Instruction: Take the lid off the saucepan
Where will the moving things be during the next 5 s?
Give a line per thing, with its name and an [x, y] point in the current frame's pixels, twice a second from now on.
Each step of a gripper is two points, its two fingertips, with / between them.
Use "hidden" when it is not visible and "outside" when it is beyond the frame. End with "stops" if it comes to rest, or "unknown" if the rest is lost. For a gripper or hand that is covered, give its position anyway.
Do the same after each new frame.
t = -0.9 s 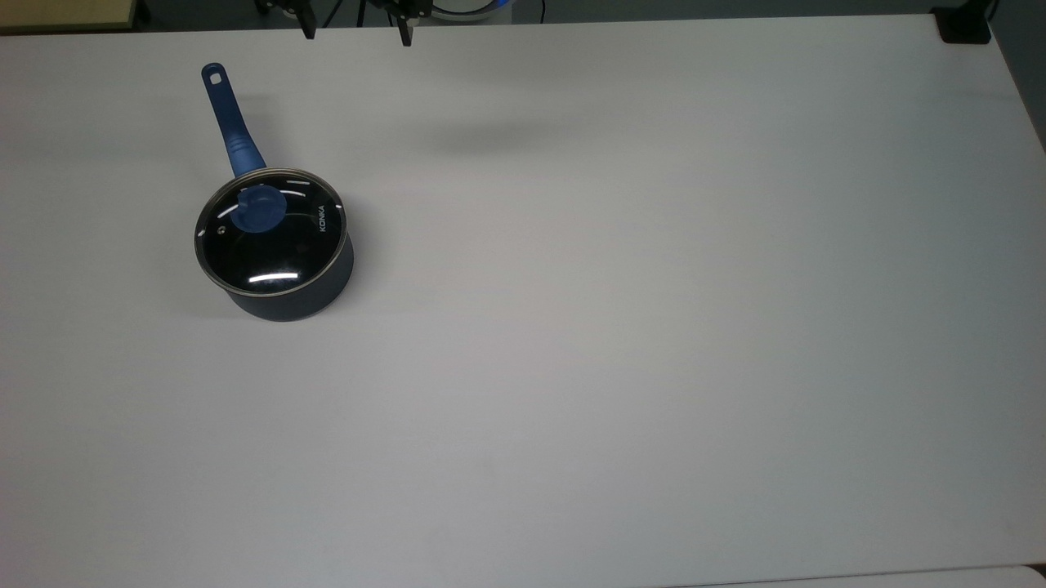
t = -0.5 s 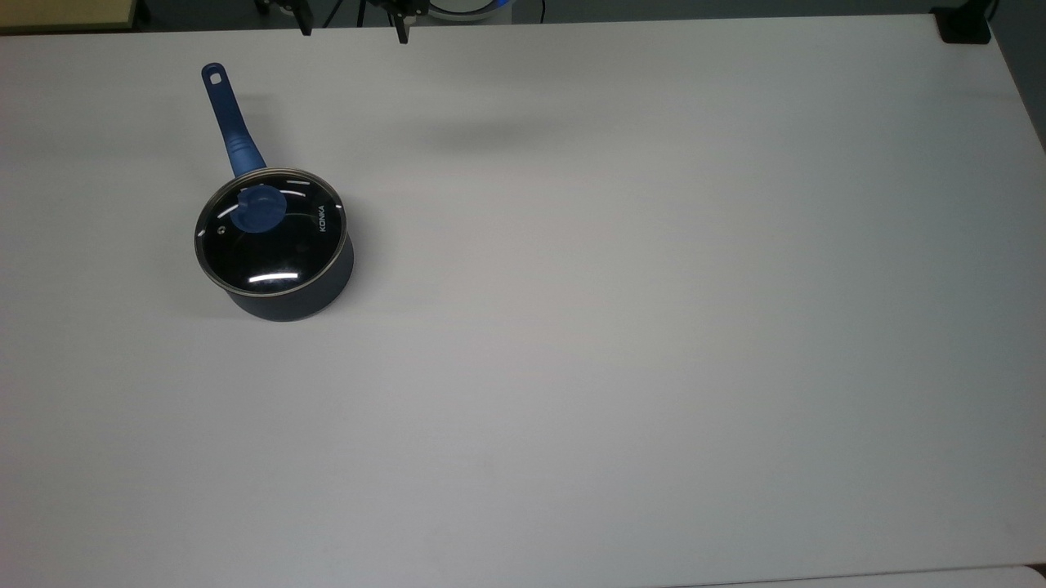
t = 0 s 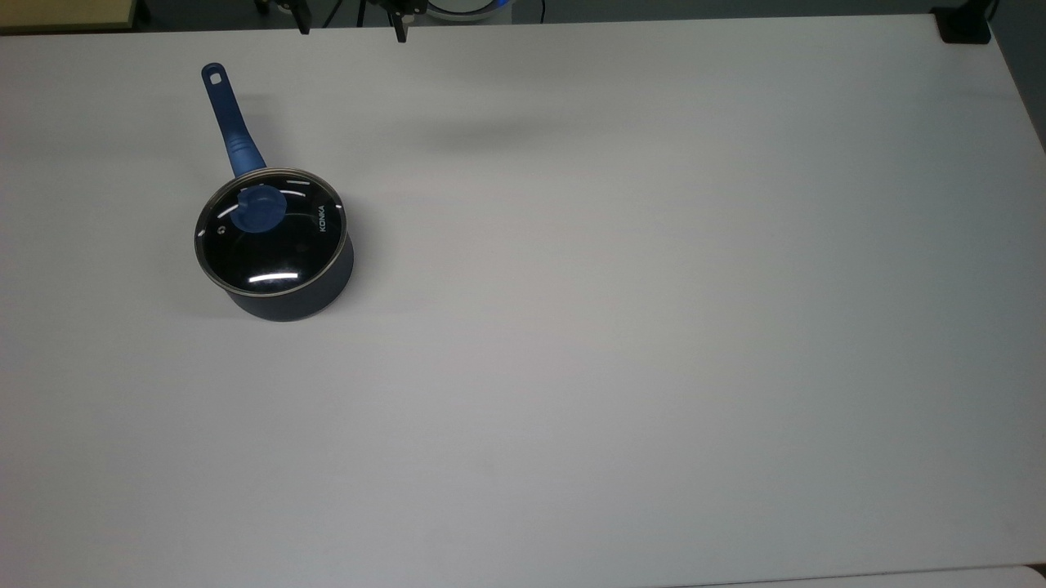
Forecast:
glass lid with blue knob: [270, 230] [270, 230] [270, 230] [270, 230] [270, 230] [270, 230] [270, 230] [273, 218] [335, 211] [482, 205] [523, 209]
gripper: [312, 27]/[401, 34] [274, 27]/[361, 39] [185, 129]/[261, 151] [184, 180]/[256, 202] [209, 193]/[282, 212] [227, 210]/[297, 226] [238, 221]/[287, 230] [234, 205]/[283, 213] [294, 193]/[345, 197] [463, 195]/[514, 193] [508, 206]/[555, 201]

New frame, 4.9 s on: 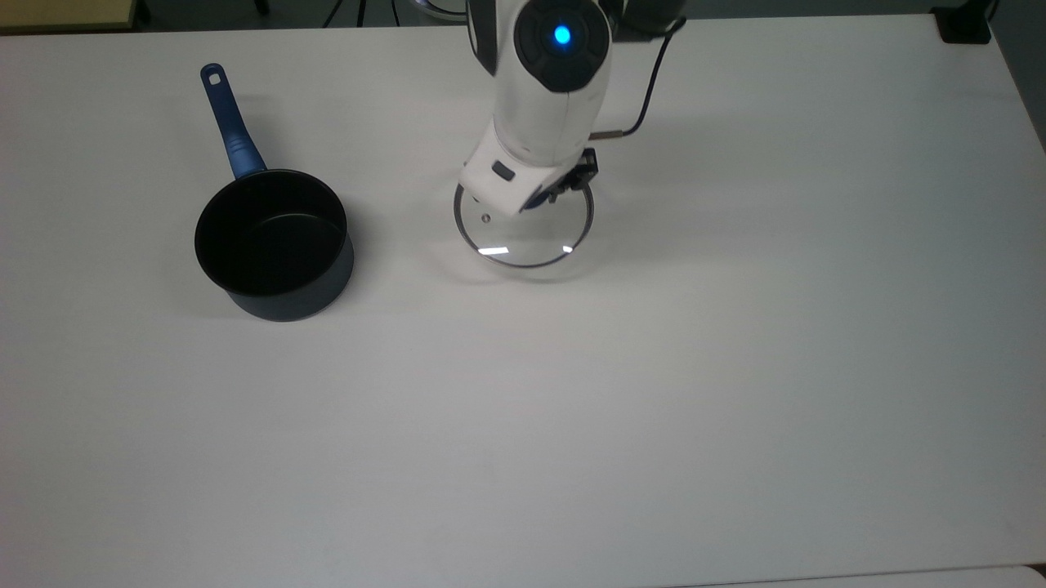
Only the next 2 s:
glass lid with blue knob: [523, 207] [525, 221] [533, 228] stops
gripper: [506, 202]/[553, 197] [509, 220]/[554, 215] [514, 226]/[568, 218] [498, 224]/[569, 217] [405, 157]/[488, 160]

